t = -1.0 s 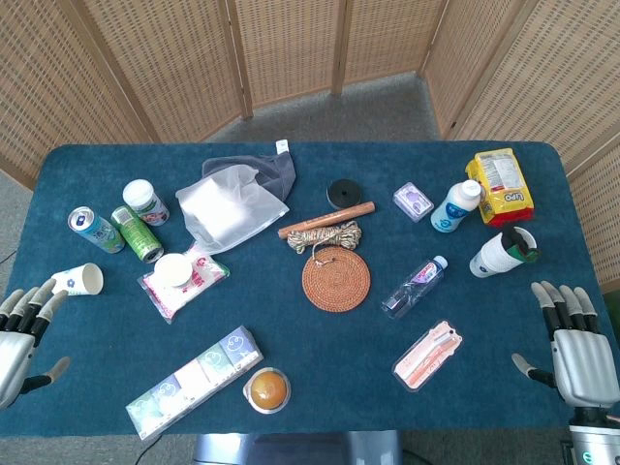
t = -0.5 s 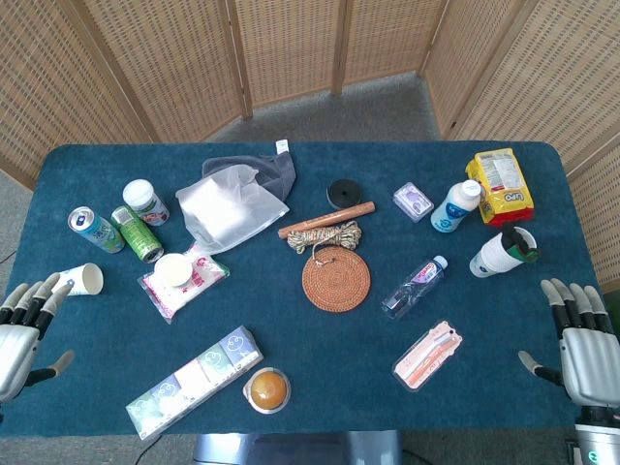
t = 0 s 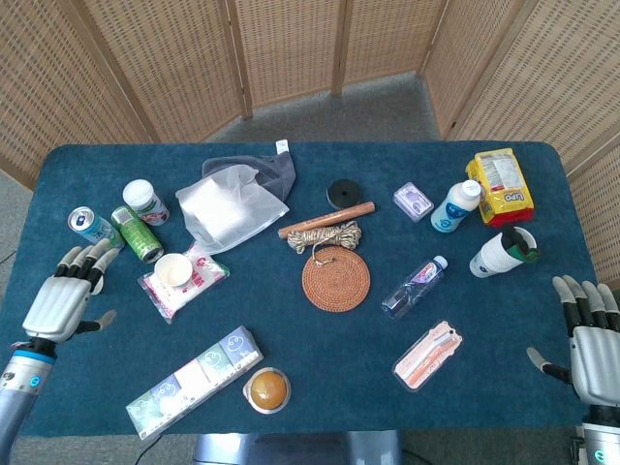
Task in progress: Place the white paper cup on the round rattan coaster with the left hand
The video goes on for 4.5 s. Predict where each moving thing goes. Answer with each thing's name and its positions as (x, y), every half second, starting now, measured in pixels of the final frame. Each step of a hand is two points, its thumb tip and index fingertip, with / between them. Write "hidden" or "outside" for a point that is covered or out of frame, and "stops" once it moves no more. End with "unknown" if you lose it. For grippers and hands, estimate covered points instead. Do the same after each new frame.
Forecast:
white paper cup: (174, 271) (174, 271) (175, 271) (181, 267) (212, 260) (278, 262) (323, 267) (336, 271) stops
left robot hand: (114, 313)/(116, 251) (158, 299)/(166, 241) (177, 290)/(185, 236) (188, 284)/(196, 236) (217, 278)/(225, 231) (283, 277)/(294, 236) (328, 282)/(341, 244) (339, 288)/(353, 248) (331, 286)/(352, 239) (304, 276)/(327, 226)
right robot hand: (530, 350)/(556, 279) (526, 353)/(551, 281) (525, 351)/(551, 280) (527, 350)/(554, 279) (528, 349)/(556, 279) (534, 349)/(566, 278) (541, 350)/(575, 278) (547, 349)/(583, 278) (548, 349)/(586, 278) (544, 350)/(580, 279)

